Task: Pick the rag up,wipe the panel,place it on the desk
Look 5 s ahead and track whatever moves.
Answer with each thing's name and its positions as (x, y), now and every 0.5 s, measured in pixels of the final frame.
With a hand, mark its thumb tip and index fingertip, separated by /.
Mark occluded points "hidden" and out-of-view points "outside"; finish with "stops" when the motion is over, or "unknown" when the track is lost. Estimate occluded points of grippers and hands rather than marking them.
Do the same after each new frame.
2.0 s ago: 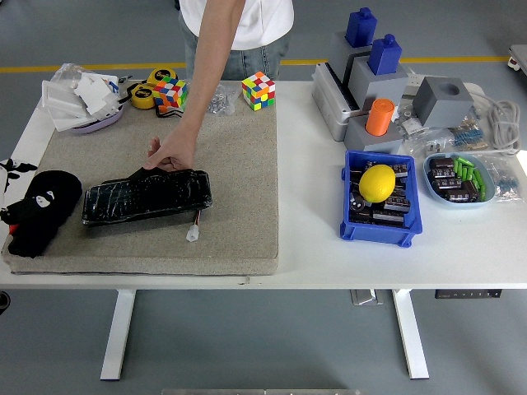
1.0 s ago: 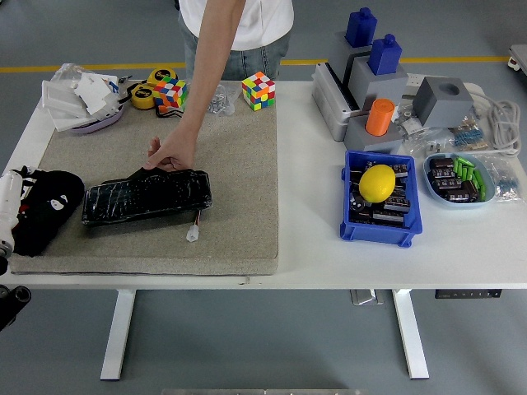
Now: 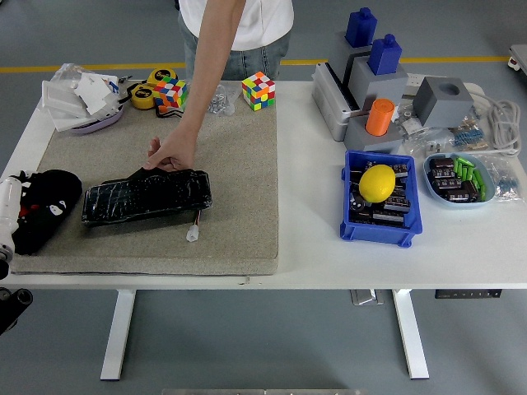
black rag with red patch: (45, 210) (49, 210) (52, 212) (52, 212) (52, 212) (48, 209) (45, 200) (57, 193) (73, 197) (100, 199) (122, 201)
white and black robot hand: (72, 197)/(47, 179) (77, 196)/(53, 176) (72, 198)/(54, 178) (70, 198)/(54, 178) (69, 196)/(53, 179) (64, 193)/(50, 177) (63, 183)/(50, 168) (75, 177)/(63, 160) (93, 180)/(82, 162) (122, 183)/(111, 163) (145, 185)/(135, 164)

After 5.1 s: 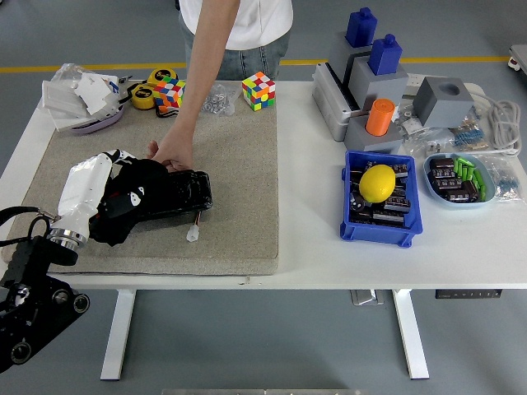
black rag with red patch: (126, 201) (144, 200) (163, 198) (174, 197) (153, 196) (117, 193) (88, 192) (75, 194) (86, 194) (112, 195) (143, 196)
white and black robot hand: (149, 186)/(140, 165) (167, 186)/(161, 164) (187, 186)/(182, 164) (199, 186)/(194, 163) (176, 182)/(170, 160) (138, 177)/(131, 157) (108, 176)/(100, 156) (95, 177)/(87, 158) (107, 178)/(98, 159) (133, 179)/(126, 159) (165, 182)/(160, 161)

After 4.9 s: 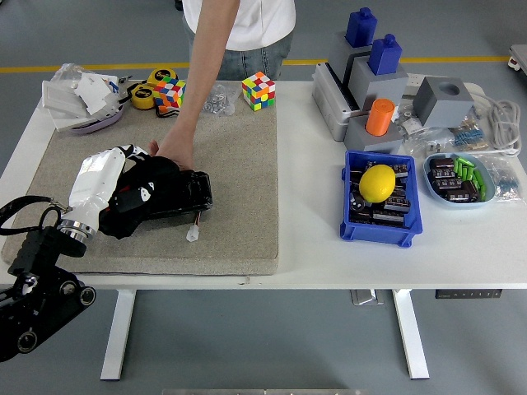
black rag with red patch: (137, 196) (166, 198) (167, 199) (133, 196) (109, 195) (89, 194) (88, 196) (105, 196) (130, 196) (156, 196) (161, 197)
white and black robot hand: (159, 181)/(153, 160) (190, 187)/(187, 165) (189, 188)/(187, 165) (154, 183)/(150, 162) (130, 181)/(124, 161) (109, 179)/(103, 159) (108, 180)/(101, 160) (126, 180)/(119, 160) (152, 182)/(146, 161) (178, 184)/(174, 162) (182, 184)/(180, 163)

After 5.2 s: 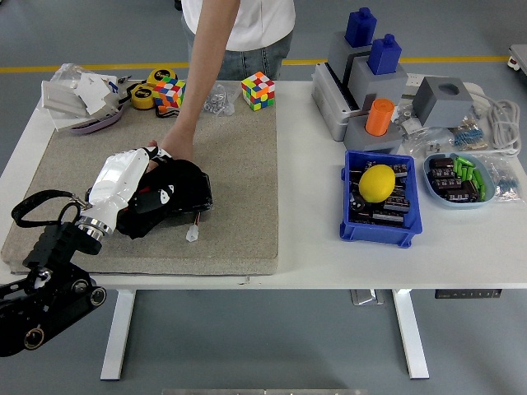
black rag with red patch: (157, 197) (125, 196) (106, 197) (77, 197) (46, 189) (36, 197) (36, 207) (41, 212) stops
white and black robot hand: (179, 184)/(176, 163) (146, 182)/(141, 161) (125, 183)/(120, 162) (97, 181)/(90, 161) (66, 172)/(56, 154) (55, 180)/(44, 163) (53, 189)/(39, 170) (60, 194)/(34, 167) (62, 183)/(28, 155) (58, 165)/(21, 140) (46, 145)/(7, 120)

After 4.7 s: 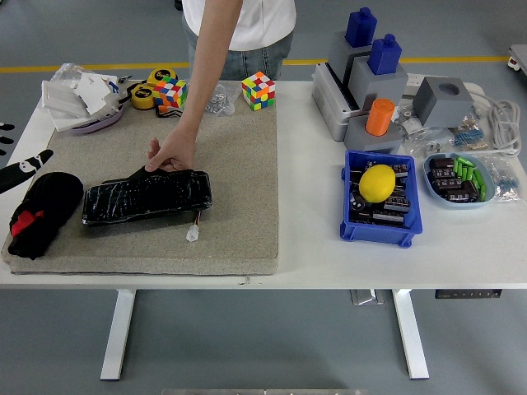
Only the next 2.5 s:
white and black robot hand: (51, 152)/(13, 127) (42, 141)/(2, 116) (39, 129)/(0, 104) (42, 126)/(7, 97) (38, 122)/(7, 93) (29, 119)/(0, 94)

